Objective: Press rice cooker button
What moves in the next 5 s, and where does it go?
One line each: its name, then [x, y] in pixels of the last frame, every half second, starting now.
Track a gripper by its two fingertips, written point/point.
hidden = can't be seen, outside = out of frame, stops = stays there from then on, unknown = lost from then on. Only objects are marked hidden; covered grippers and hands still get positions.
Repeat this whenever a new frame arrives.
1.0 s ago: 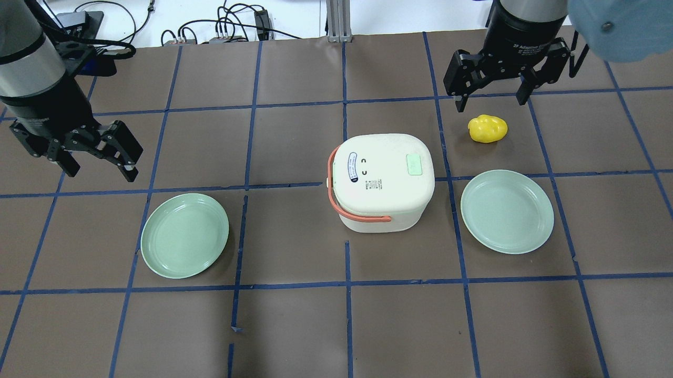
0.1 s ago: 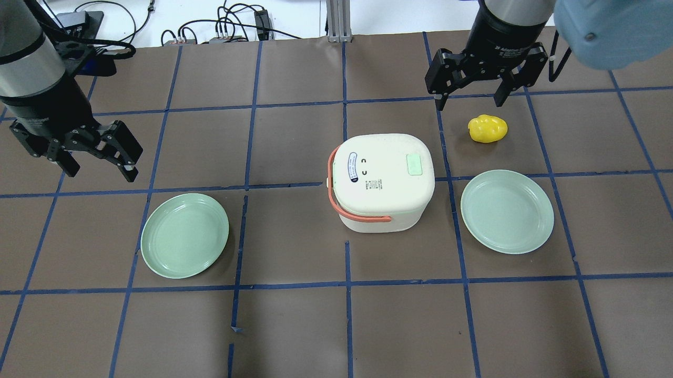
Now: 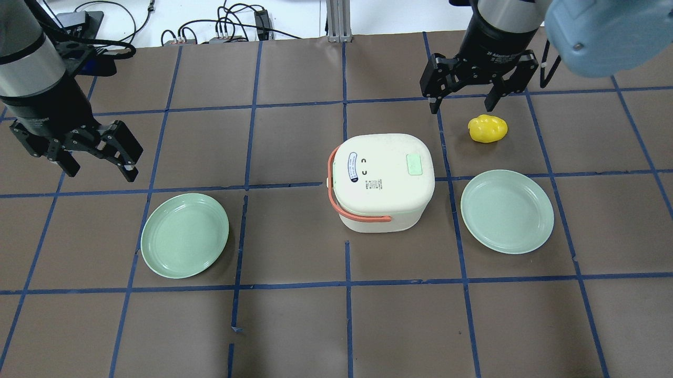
white rice cooker lid: [383, 173] [383, 173] [383, 173] [383, 173] [383, 173] [383, 173] [384, 172] [358, 157] [340, 146] stops
robot's right gripper: [433, 110]/[484, 109] [410, 139]/[436, 140] [406, 152]/[406, 152] [410, 154]/[410, 154] [416, 154]/[416, 154] [415, 161]/[416, 161] [416, 156]/[416, 156] [420, 106]/[443, 106] [447, 84]/[502, 80] [460, 103]/[515, 99] [460, 107]/[516, 103]

